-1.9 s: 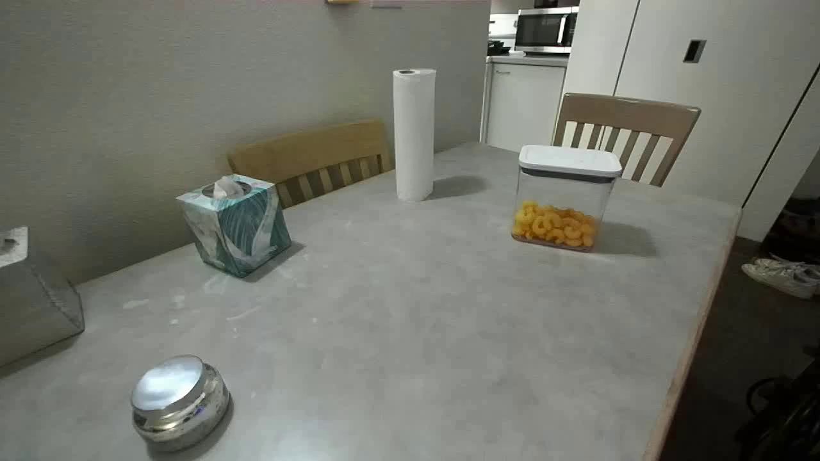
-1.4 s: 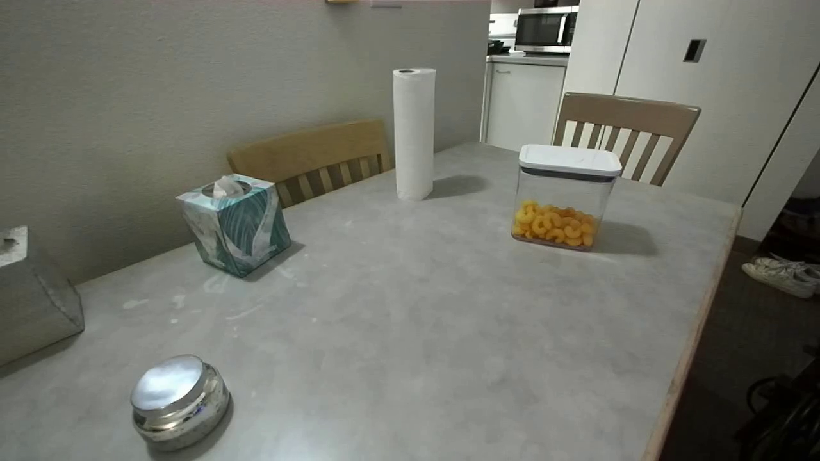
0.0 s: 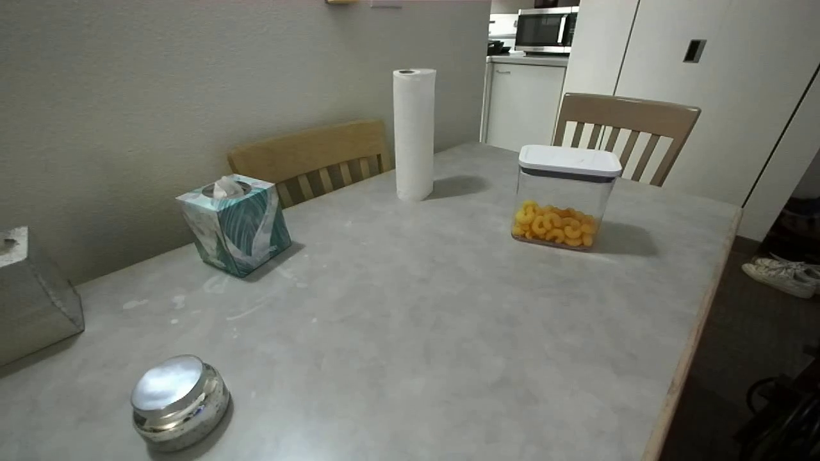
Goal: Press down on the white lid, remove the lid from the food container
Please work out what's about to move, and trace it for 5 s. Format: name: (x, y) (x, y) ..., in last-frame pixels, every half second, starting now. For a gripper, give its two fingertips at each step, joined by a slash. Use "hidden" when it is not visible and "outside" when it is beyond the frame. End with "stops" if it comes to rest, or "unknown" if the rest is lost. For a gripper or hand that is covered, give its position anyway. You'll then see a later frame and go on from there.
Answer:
gripper: outside outside outside (618, 93)/(624, 96) (596, 139)/(604, 144) (599, 139)/(606, 144) (601, 136)/(604, 139) (578, 140)/(578, 140) (570, 159)/(570, 159) (567, 159)/(567, 159) (571, 165)/(571, 165)

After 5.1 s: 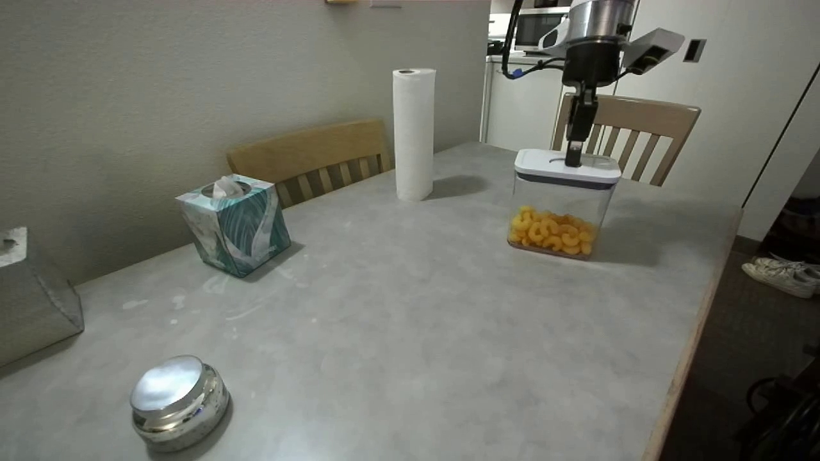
gripper: (572, 166)/(572, 166) (579, 168)/(580, 168) (580, 166)/(580, 166) (577, 151)/(577, 151) (577, 114)/(578, 113) (578, 122)/(584, 124) (571, 125)/(576, 139) (569, 126)/(573, 141) (564, 138)/(567, 154) (565, 141)/(566, 157) (559, 143)/(560, 159)

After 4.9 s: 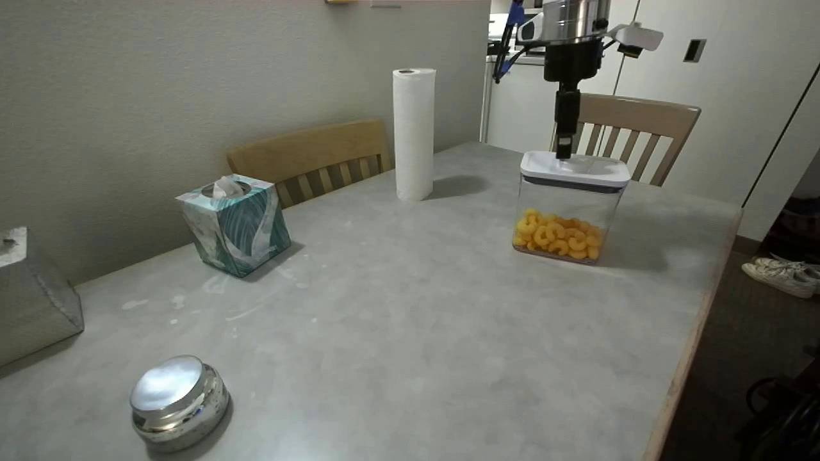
white container lid: (574, 172) (574, 172) (574, 172) (574, 172) (574, 172) (574, 172) (574, 170) (572, 159) (569, 148) (557, 137) (516, 159)
gripper: (562, 141)/(563, 157) (552, 154)/(553, 169) (570, 151)/(573, 167) (579, 150)/(582, 166) (568, 153)/(573, 170) (569, 157)/(573, 171) (569, 158)/(571, 168) (570, 156)/(571, 166) (567, 143)/(568, 153) (555, 121)/(555, 130) (510, 141)/(508, 146)

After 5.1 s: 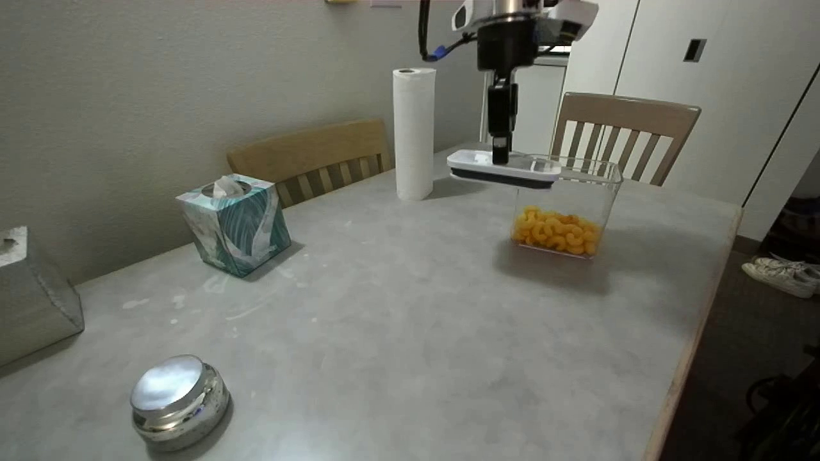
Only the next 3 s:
white container lid: (504, 169) (481, 212) (464, 226) (461, 236) stops
gripper: (503, 157)/(500, 164) (483, 200)/(476, 209) (465, 212)/(457, 223) (459, 220)/(449, 234) (461, 208)/(445, 227) (457, 175)/(447, 192) (453, 145)/(450, 157)

